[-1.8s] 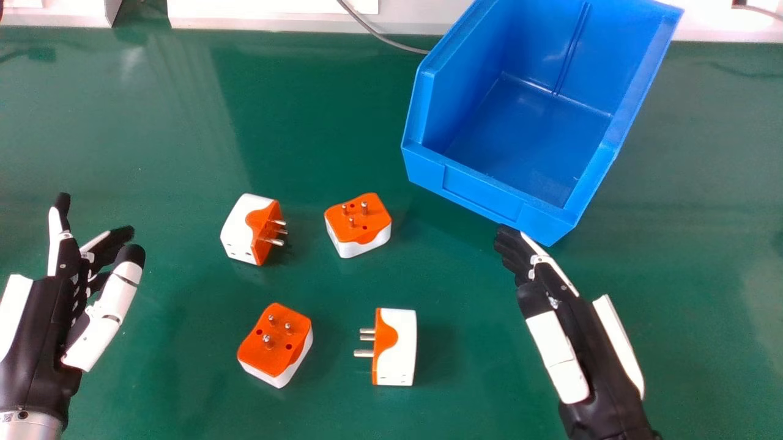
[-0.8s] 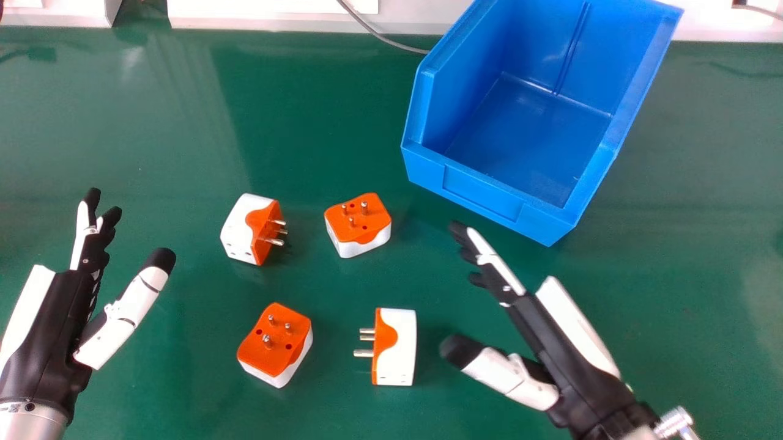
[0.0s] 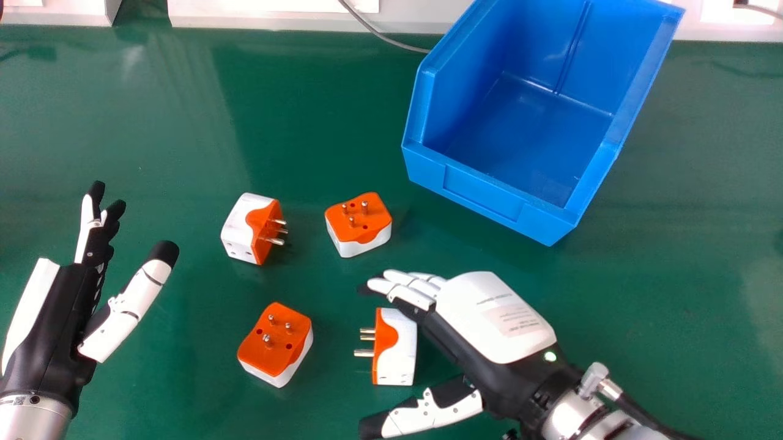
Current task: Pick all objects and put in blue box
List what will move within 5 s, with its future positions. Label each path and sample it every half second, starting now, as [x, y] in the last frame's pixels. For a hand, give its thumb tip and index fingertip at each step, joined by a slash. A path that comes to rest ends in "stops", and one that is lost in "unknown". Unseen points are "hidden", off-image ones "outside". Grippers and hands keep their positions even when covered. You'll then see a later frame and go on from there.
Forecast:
orange and white plug adapter: [391, 347] [391, 347] [395, 340] [399, 332] [403, 326] [405, 327] [406, 326] [406, 319] [409, 309] [422, 322] [433, 319]
left robot hand: [168, 248]/[99, 186] [166, 249]/[98, 188] [166, 248]/[96, 186] [165, 247]/[94, 185] [165, 246]/[93, 183] [162, 244]/[88, 181] [158, 242]/[84, 180] stops
right robot hand: [366, 428]/[362, 288] [363, 419]/[367, 306] [363, 406]/[360, 292] [363, 393]/[352, 279] [363, 383]/[347, 269] [367, 386]/[354, 272] [370, 386]/[358, 273] [367, 374]/[359, 265] [373, 362]/[367, 266] [389, 371]/[383, 287] [403, 365]/[398, 289]

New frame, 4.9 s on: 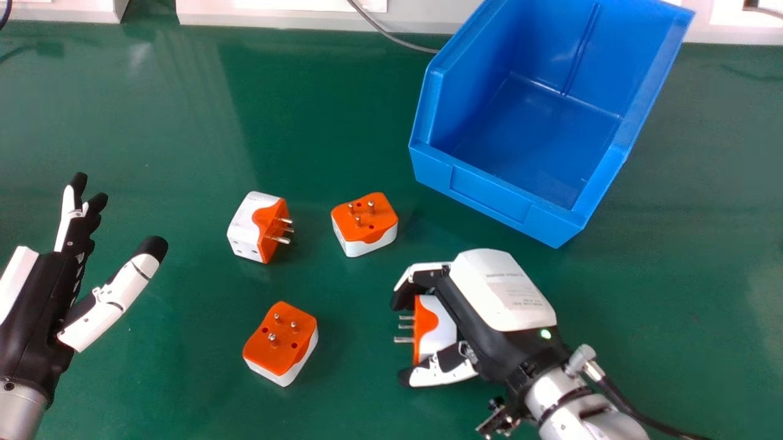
orange and white plug adapter: [432, 332] [439, 264] [446, 196] [485, 90] [522, 109] [511, 102] [500, 108] [495, 116] stops
right robot hand: [403, 378]/[396, 304] [405, 313]/[402, 230] [407, 248]/[409, 155] [443, 138]/[454, 52] [489, 145]/[504, 76] [478, 133]/[498, 55] [452, 119]/[495, 21] [423, 158]/[475, 23] [383, 250]/[406, 75] [361, 285]/[338, 129] [390, 287]/[314, 189]

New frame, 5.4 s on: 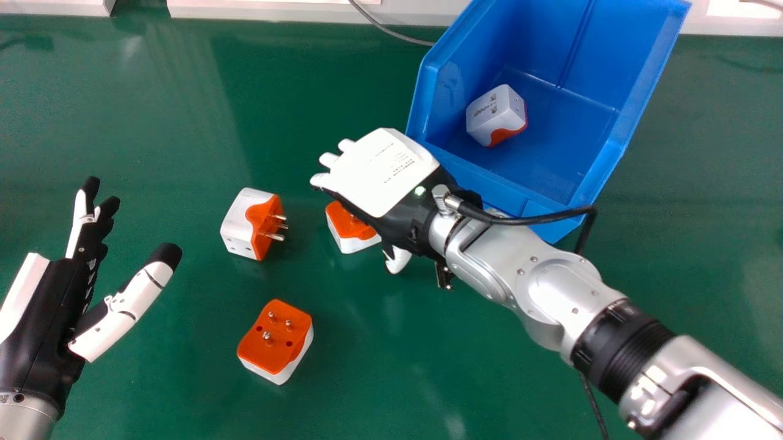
orange and white plug adapter: [495, 116] [495, 116] [495, 116] [495, 116] [495, 116] [495, 116] [495, 116] [498, 117] [515, 124] [507, 128] [498, 133]
orange and white plug adapter: [358, 225] [358, 225] [365, 230] [374, 237] [349, 262] [351, 229] [439, 136] [519, 97] [555, 156] [545, 126] [541, 114]
blue plastic bin: [542, 112] [542, 112] [542, 112] [542, 112] [542, 112] [542, 112] [542, 112] [545, 113] [565, 116] [561, 117] [558, 118]
left robot hand: [170, 249]/[93, 181] [175, 247]/[96, 179] [180, 247]/[100, 178] [186, 247]/[105, 176] [189, 246]/[107, 175] [187, 246]/[106, 176] stops
right robot hand: [391, 269]/[316, 188] [390, 269]/[327, 196] [389, 270]/[339, 204] [389, 272]/[351, 212] [362, 295]/[326, 238] [361, 270]/[323, 200] [439, 179]/[424, 100] [512, 132]/[513, 61] [551, 185]/[551, 121] [525, 150]/[533, 91] [505, 131]/[520, 55]

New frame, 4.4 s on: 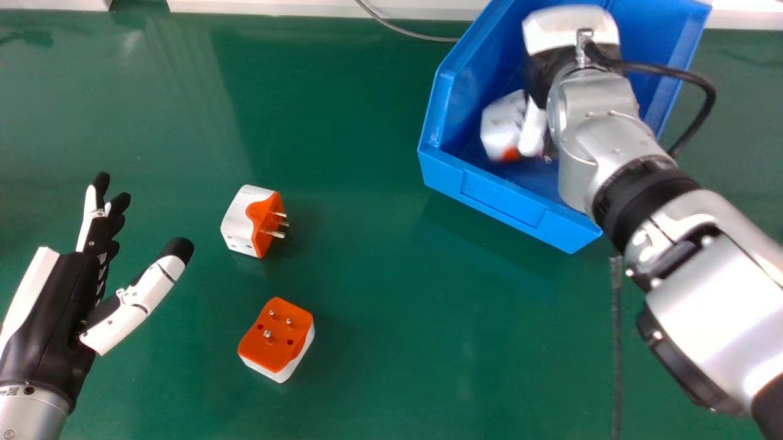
orange and white plug adapter: [508, 127] [500, 132] [491, 137] stops
orange and white plug adapter: [546, 127] [542, 116] [538, 105] stops
right robot hand: [527, 153]/[535, 95] [507, 133]/[522, 60] [488, 114]/[509, 24] [471, 134]/[497, 11] [443, 226]/[463, 58] [397, 322]/[388, 150] [345, 380]/[285, 236] [311, 418]/[219, 300] [307, 425]/[211, 332] [326, 397]/[226, 329] [330, 385]/[210, 330]

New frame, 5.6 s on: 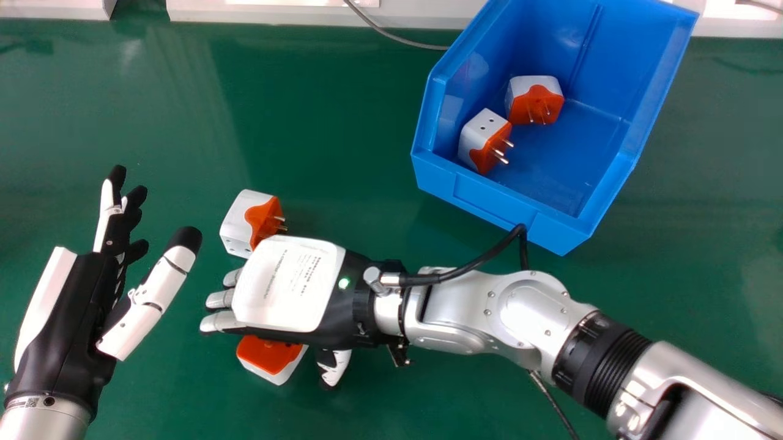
orange and white plug adapter: [275, 345] [275, 345] [297, 356] [293, 362] [296, 365] [298, 362] [299, 358] [296, 351] [293, 347] [287, 346] [281, 345]
left robot hand: [190, 233]/[120, 170] [193, 235]/[122, 170] [198, 233]/[125, 166] [197, 232]/[124, 165] [196, 232]/[123, 165] [194, 231]/[122, 165] [192, 230]/[121, 165] [193, 229]/[121, 164] [196, 228]/[124, 163] [203, 226]/[130, 160] [210, 224]/[137, 158]
right robot hand: [325, 384]/[204, 329] [325, 380]/[225, 325] [316, 395]/[286, 325] [338, 374]/[287, 329] [342, 373]/[294, 330] [344, 371]/[299, 326] [341, 372]/[304, 321] [323, 386]/[307, 315] [308, 395]/[306, 312] [298, 396]/[299, 312] [289, 397]/[291, 313]

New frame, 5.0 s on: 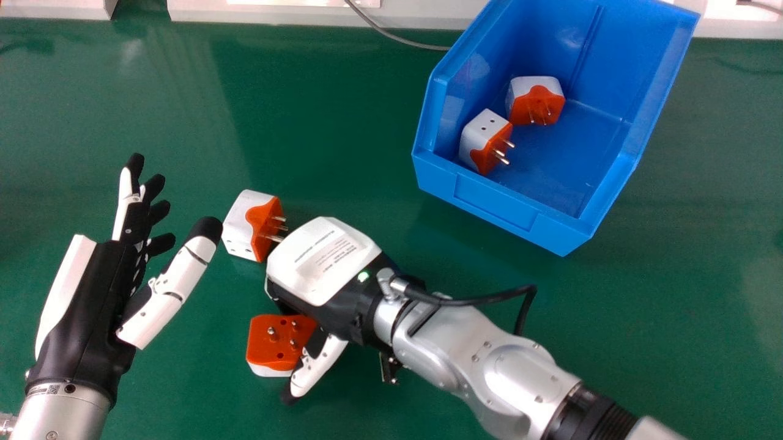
orange and white plug adapter: [281, 345] [310, 329] [339, 314] [382, 261] [447, 153] [503, 75] [521, 112] [539, 149] [548, 172] [544, 173] [542, 175]
left robot hand: [210, 224]/[137, 158] [204, 225]/[132, 160] [198, 226]/[127, 162] [194, 227]/[123, 164] [192, 228]/[122, 166] [191, 228]/[121, 167] [192, 228]/[122, 166] [193, 228]/[123, 166] [192, 229]/[123, 167] [190, 233]/[121, 171] [190, 235]/[120, 172]
right robot hand: [289, 397]/[291, 313] [327, 374]/[314, 295] [366, 350]/[337, 276] [410, 294]/[382, 221] [464, 190]/[458, 112] [507, 105]/[519, 25] [512, 98]/[521, 28] [516, 92]/[523, 30] [512, 106]/[520, 47] [494, 168]/[508, 101] [481, 221]/[499, 147]

